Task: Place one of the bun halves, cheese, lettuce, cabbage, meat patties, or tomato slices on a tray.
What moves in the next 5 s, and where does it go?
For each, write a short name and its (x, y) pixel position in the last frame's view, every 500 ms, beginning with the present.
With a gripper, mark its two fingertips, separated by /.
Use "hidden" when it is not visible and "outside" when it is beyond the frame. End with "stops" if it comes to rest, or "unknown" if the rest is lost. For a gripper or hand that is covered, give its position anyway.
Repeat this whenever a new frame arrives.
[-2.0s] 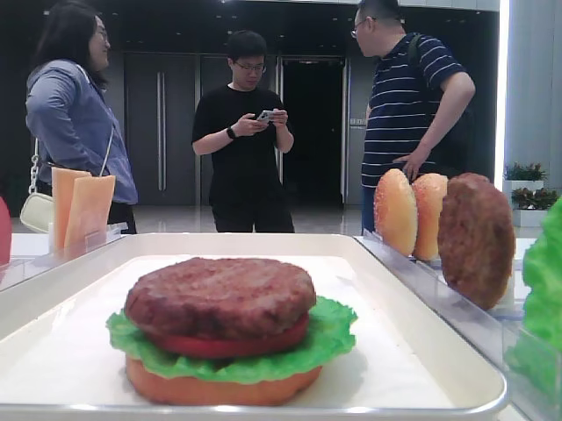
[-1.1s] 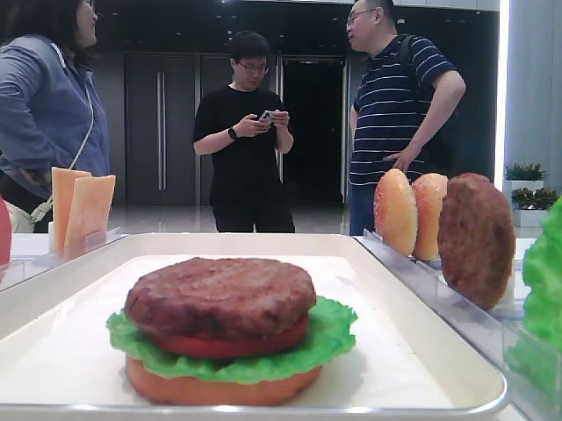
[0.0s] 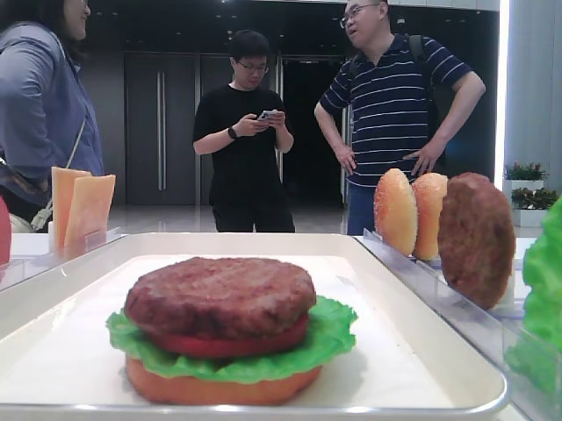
black robot gripper: outside outside outside outside outside outside outside (60, 140)/(109, 135) (82, 162)/(132, 157) (82, 184)/(133, 180) (85, 194)/(122, 192)

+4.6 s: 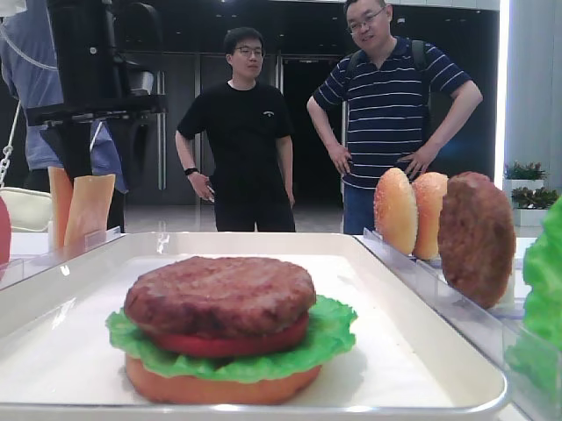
orange cheese slice: (89, 216) (89, 216) (89, 216) (90, 209) (93, 194) (104, 171) (118, 144) (132, 116) (152, 127) (176, 144) (208, 147)
black robot gripper: (82, 189)/(133, 184) (85, 195)/(119, 193) (89, 202)/(105, 203) (92, 198)/(98, 200) (93, 180)/(100, 181) (103, 155)/(110, 156) (116, 127)/(124, 128) (129, 100)/(137, 100) (149, 110)/(157, 110) (174, 124)/(184, 124) (206, 122)/(216, 120)

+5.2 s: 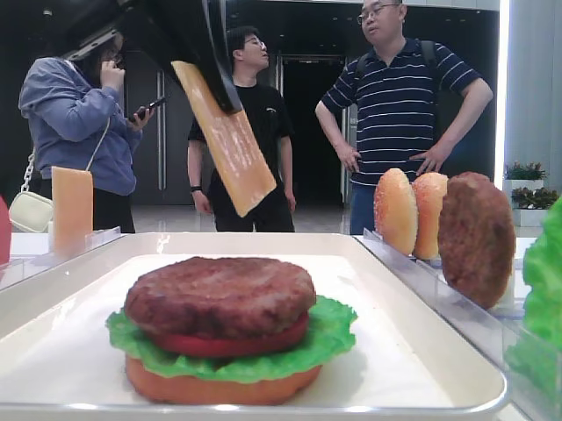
orange cheese slice: (226, 140) (253, 155) (259, 177) (259, 190) (253, 198) (245, 209) (241, 210) (223, 221) (209, 245) (196, 273) (196, 275)
black robot gripper: (222, 113)/(233, 111) (250, 124)/(261, 121) (255, 143)/(267, 139) (255, 155)/(267, 151) (249, 163)/(261, 159) (241, 174)/(254, 169) (237, 175)/(252, 170) (175, 176)/(264, 154) (138, 183)/(240, 150) (108, 191)/(206, 148) (80, 197)/(177, 158)

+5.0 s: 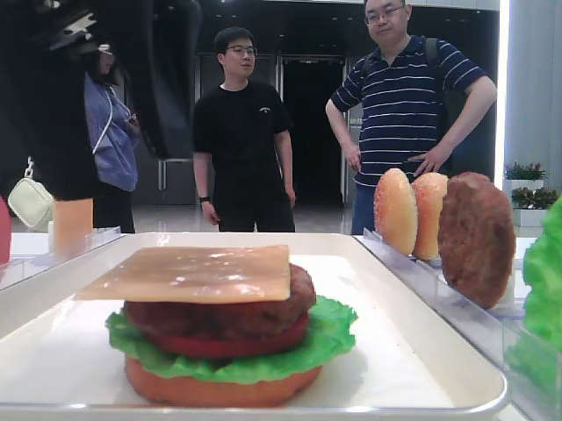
black robot gripper: (77, 197)/(175, 159) (73, 165)/(166, 132) (75, 112)/(161, 86) (77, 60)/(157, 41) (54, 56)/(133, 42) (25, 63)/(103, 54) (0, 66)/(76, 59) outside outside outside outside

